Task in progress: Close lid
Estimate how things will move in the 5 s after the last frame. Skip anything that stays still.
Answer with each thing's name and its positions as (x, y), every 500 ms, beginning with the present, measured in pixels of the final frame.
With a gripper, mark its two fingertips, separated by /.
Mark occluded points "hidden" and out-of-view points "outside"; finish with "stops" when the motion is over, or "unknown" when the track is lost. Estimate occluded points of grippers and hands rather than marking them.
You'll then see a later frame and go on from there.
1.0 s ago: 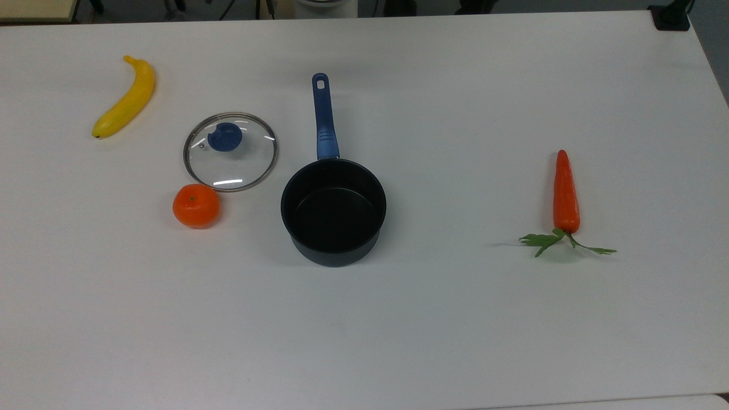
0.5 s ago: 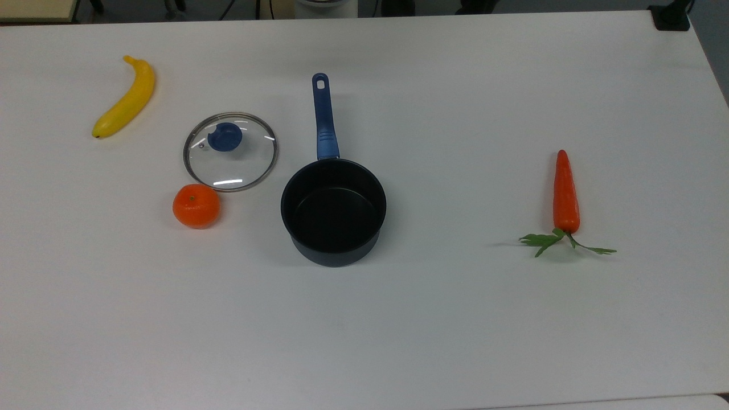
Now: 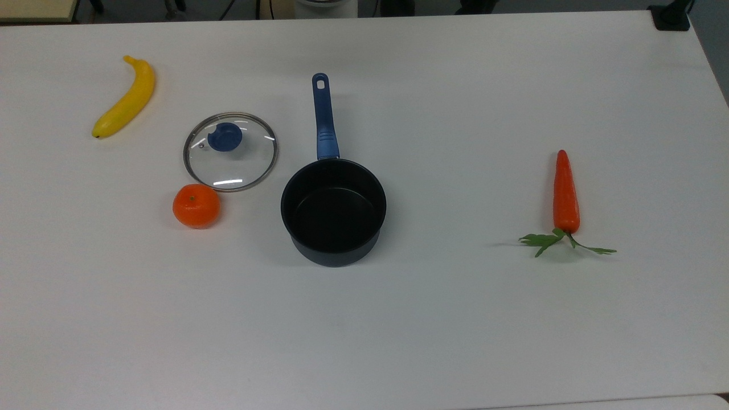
glass lid with blue knob: (230, 150) (230, 150) (230, 150) (230, 150) (230, 150) (229, 150) (226, 146) (214, 131) (222, 123) (276, 142) (318, 172)
gripper: outside outside/(255, 8) (193, 43)/(239, 61) (188, 94)/(229, 113) (194, 121)/(234, 140) (199, 127)/(238, 145) (209, 130)/(236, 143) (201, 118)/(226, 131) (193, 100)/(218, 116) (270, 122)/(294, 142) (309, 150)/(335, 169)

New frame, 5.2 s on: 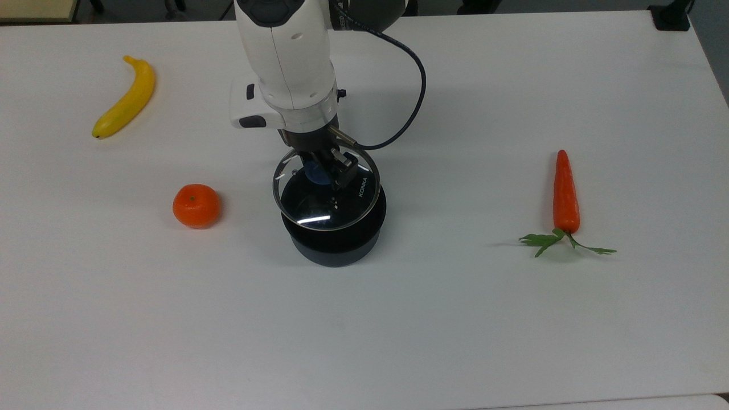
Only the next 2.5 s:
glass lid with blue knob: (326, 187) (332, 198) (337, 203) stops
gripper: (312, 164)/(338, 184) (315, 178)/(341, 198) (325, 182)/(350, 202) (313, 174)/(354, 205) (269, 97)/(323, 114) (231, 33)/(289, 42)

